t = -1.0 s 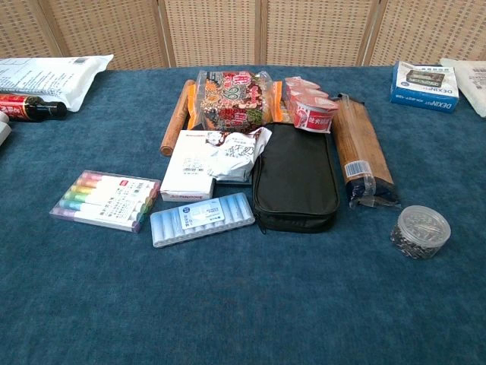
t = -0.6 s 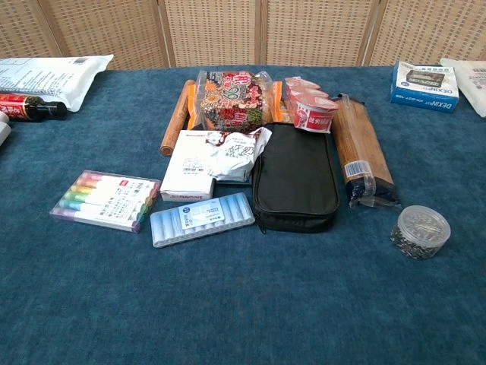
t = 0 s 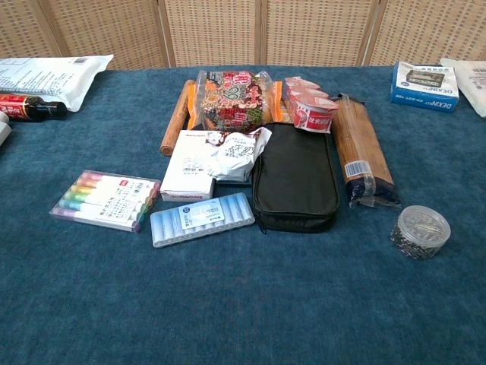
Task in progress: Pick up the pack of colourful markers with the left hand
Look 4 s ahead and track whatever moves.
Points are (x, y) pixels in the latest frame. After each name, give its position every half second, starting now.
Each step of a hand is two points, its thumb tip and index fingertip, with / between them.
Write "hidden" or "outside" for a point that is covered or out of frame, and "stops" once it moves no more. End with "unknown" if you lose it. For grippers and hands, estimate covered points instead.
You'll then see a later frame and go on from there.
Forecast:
pack of colourful markers: (106, 200) (106, 200) (106, 200) (106, 200) (106, 200) (105, 200) (92, 177) (59, 88) hidden
left robot hand: outside (0, 199)/(24, 123) (54, 209)/(84, 136) (86, 224)/(116, 156) (102, 233)/(129, 173) (102, 232)/(129, 174) (85, 211)/(113, 148) (50, 134)/(70, 55) outside

